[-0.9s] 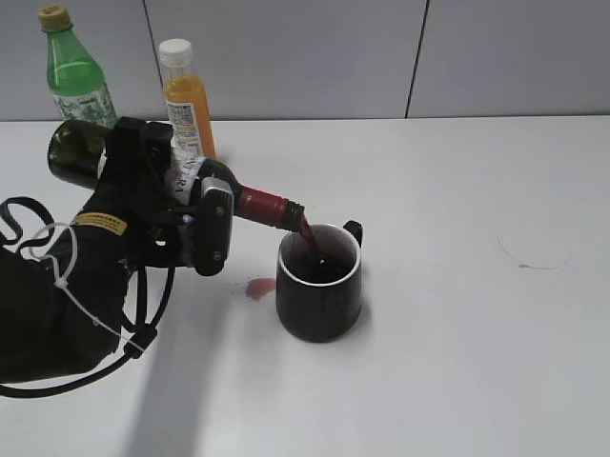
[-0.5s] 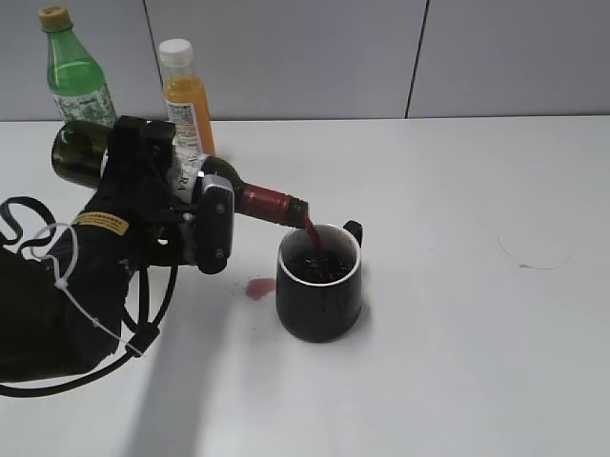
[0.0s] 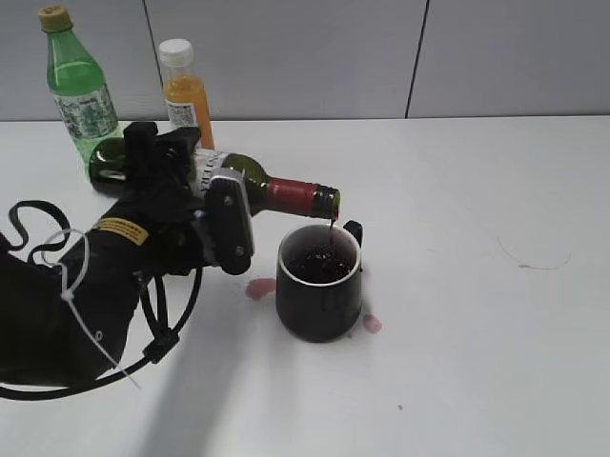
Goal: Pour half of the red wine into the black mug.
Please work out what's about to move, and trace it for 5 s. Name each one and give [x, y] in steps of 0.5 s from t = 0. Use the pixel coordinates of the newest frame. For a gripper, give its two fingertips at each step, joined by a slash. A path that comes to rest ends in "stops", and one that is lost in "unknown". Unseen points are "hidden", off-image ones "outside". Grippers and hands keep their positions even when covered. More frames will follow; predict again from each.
dark green wine bottle: [203, 180] [208, 160] [209, 141] [206, 122] [243, 110] [262, 122] [264, 128] stops
robot's left gripper: [191, 131]/[198, 181] [187, 150]/[220, 193] [186, 142]/[232, 168] [204, 117]/[238, 139] [253, 100]/[281, 122] [274, 116]/[300, 138] [266, 127]/[294, 145] [271, 123]/[298, 142] [273, 97]/[303, 121] [255, 5]/[289, 32] outside

